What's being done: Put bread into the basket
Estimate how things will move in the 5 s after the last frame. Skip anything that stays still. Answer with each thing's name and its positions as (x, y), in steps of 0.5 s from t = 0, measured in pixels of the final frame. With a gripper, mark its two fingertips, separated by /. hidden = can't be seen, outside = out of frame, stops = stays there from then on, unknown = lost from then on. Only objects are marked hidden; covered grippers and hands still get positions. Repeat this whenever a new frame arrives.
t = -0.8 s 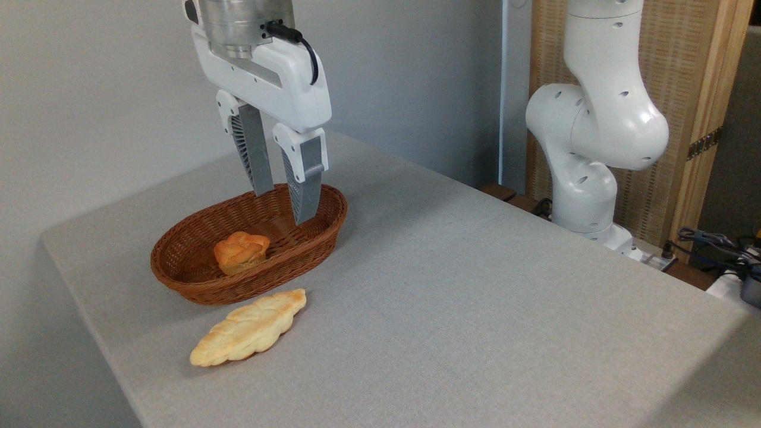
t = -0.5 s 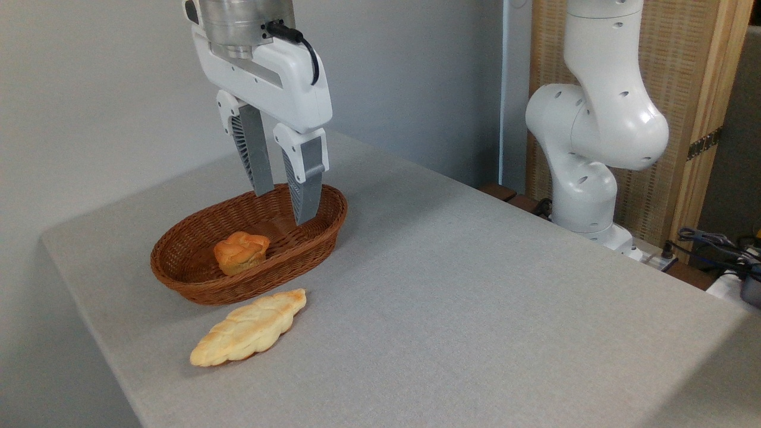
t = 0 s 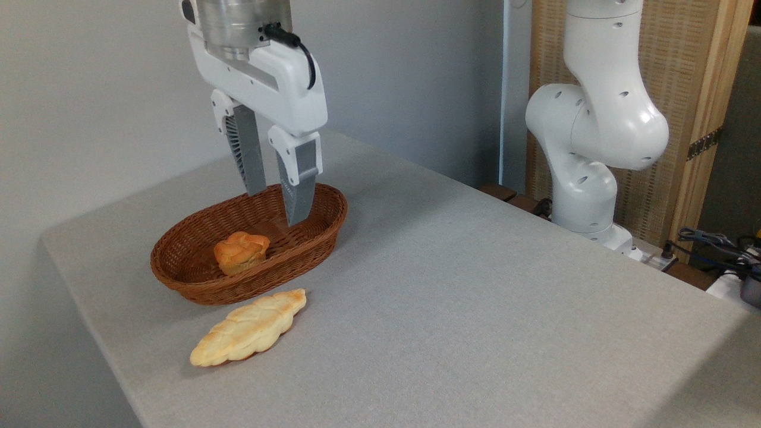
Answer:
long leaf-shaped bread: (250, 328) (250, 328) (250, 327) (256, 330) (268, 338) (255, 338) (246, 286) (247, 189) (251, 160) (268, 195) (277, 213)
robot gripper: (254, 194)/(295, 225) (212, 252)/(260, 283) (218, 282)/(266, 309) (229, 311)/(276, 335) (249, 327)/(292, 352) (249, 325)/(282, 348) (242, 272)/(268, 292) (248, 185)/(263, 199) (258, 156)/(268, 167) (257, 159)/(273, 177) (250, 172)/(277, 197)

